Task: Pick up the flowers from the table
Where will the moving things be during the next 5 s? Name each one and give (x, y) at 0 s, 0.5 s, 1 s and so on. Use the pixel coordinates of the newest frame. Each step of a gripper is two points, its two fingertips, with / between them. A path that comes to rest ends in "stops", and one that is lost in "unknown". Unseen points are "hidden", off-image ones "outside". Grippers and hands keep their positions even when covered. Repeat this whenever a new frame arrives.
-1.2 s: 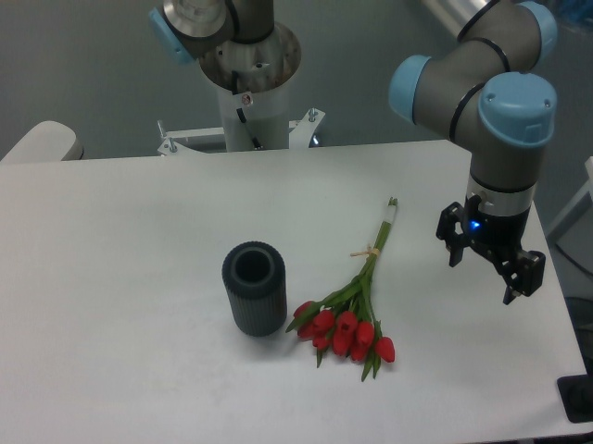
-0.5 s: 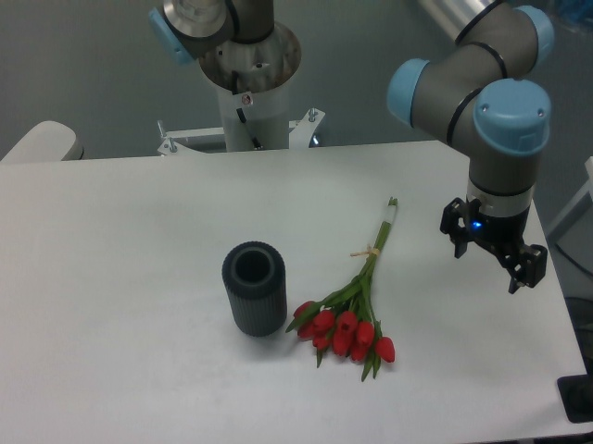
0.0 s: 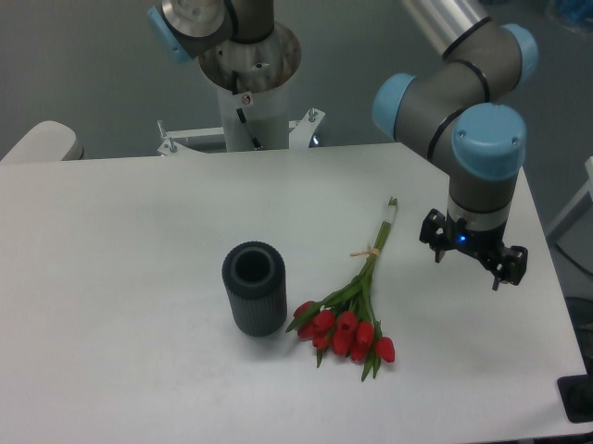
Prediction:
bouquet of red tulips: (353, 303) (353, 303) (353, 303) (353, 303) (353, 303) (353, 304) (351, 306) (362, 329) (373, 352) (384, 349) (390, 335)
gripper: (495, 283)/(442, 258) (456, 286)/(405, 268) (415, 272)/(368, 254) (382, 273)/(339, 253) (378, 282)/(335, 262) (373, 289)/(340, 273) (369, 291)/(357, 286) (389, 314)/(377, 308) (391, 341)/(376, 335) (399, 334)/(382, 326) (397, 324)/(380, 316)

